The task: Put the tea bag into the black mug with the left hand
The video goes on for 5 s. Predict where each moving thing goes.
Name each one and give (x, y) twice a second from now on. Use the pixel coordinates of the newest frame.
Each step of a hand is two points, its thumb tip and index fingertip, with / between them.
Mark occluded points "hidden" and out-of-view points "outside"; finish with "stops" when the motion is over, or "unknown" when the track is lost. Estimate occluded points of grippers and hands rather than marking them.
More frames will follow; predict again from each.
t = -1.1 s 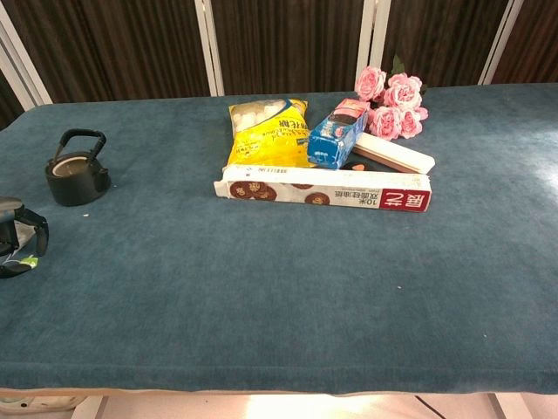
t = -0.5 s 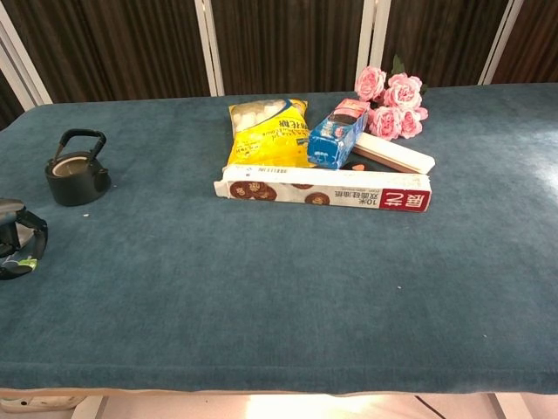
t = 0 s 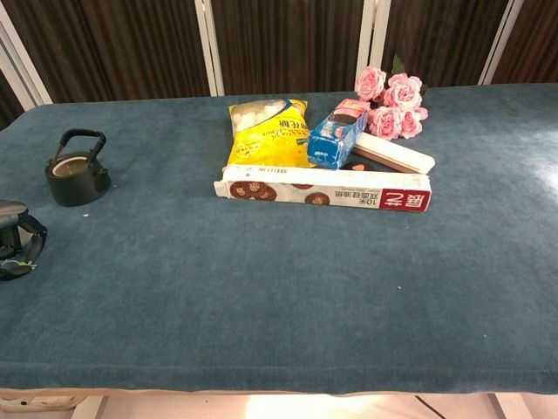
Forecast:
white tea bag with green tag: (19, 236) (19, 236) (76, 190) (78, 154) (59, 157) (64, 161) (64, 161) (64, 161) (63, 164) (58, 168) (56, 170)
left robot hand: (30, 263)/(31, 268) (26, 206)/(30, 210) (24, 104)/(29, 111) (17, 57)/(23, 64) (15, 61)/(22, 68) (28, 99)/(33, 105) (45, 142)/(39, 152) (63, 146)/(43, 180) (70, 150)/(43, 194) (65, 165)/(38, 206) (65, 170)/(40, 207)

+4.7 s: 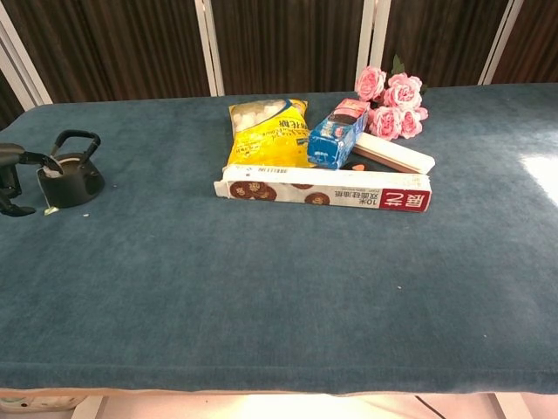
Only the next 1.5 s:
left robot hand: (62, 171)/(36, 210) (68, 170)/(43, 205) (54, 125)/(29, 168) outside

